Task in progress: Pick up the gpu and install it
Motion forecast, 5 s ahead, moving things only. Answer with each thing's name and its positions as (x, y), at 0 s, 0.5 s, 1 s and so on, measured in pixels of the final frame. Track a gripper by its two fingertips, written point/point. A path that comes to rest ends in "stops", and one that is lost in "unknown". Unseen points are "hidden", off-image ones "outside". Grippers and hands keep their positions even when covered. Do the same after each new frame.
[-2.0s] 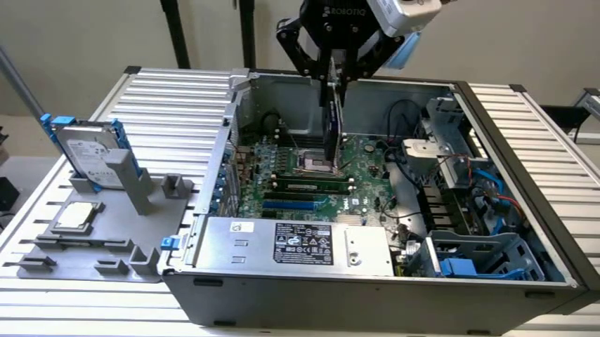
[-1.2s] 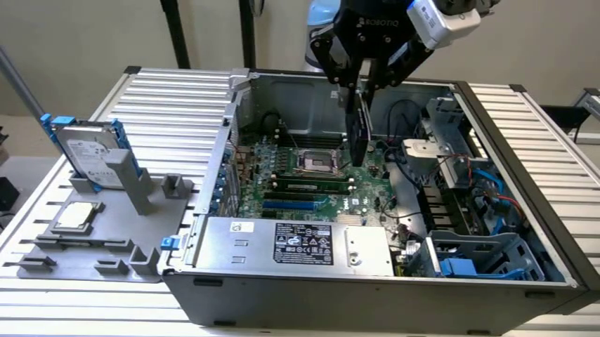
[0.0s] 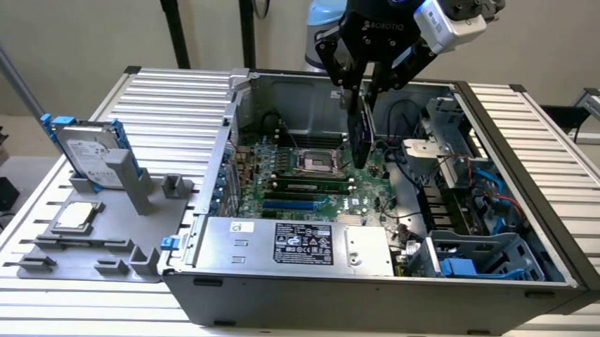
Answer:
gripper: (366, 112)/(352, 111) (366, 112)/(352, 111) (365, 112)/(352, 112) (365, 113)/(352, 114) (364, 114)/(352, 115) (363, 115)/(351, 117) (362, 116)/(351, 118) (362, 117)/(351, 120) (361, 118)/(351, 122) (360, 120)/(351, 124) (359, 122)/(351, 127)

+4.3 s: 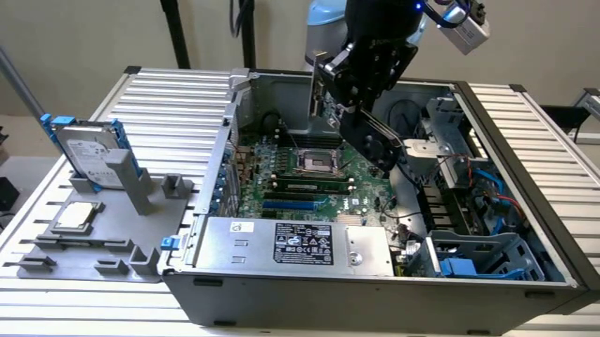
graphics card with black cooler: (356, 132) (355, 133) (354, 134) (353, 135) (351, 137) (349, 140) (347, 143) (346, 146) (344, 149) (341, 153) (335, 156)
gripper: (360, 119)/(351, 123) (359, 121)/(351, 126) (358, 124)/(351, 129) (357, 126)/(350, 132) (355, 129)/(350, 136) (354, 132)/(350, 139) (353, 136)/(350, 143) (352, 139)/(349, 147) (350, 142)/(349, 150) (348, 146)/(348, 154) (342, 151)/(342, 159)

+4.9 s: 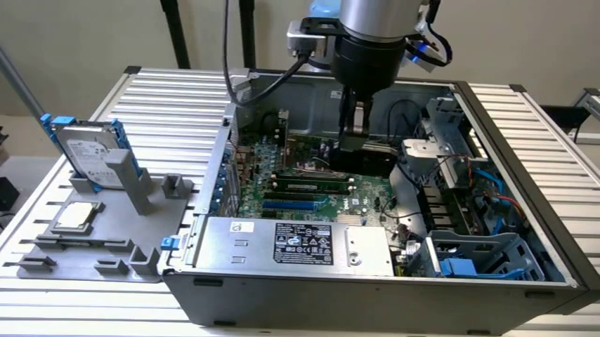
graphics card with black cooler: (337, 155) (327, 159) (316, 163) (306, 167) (298, 171) (291, 174) (289, 177) (287, 178) stops
gripper: (344, 150)/(344, 158) (334, 154)/(333, 162) (322, 157)/(322, 165) (312, 161)/(311, 169) (304, 164)/(303, 172) (298, 168)/(298, 176) (295, 171)/(294, 179) (295, 172)/(294, 180) (295, 175)/(294, 183) stops

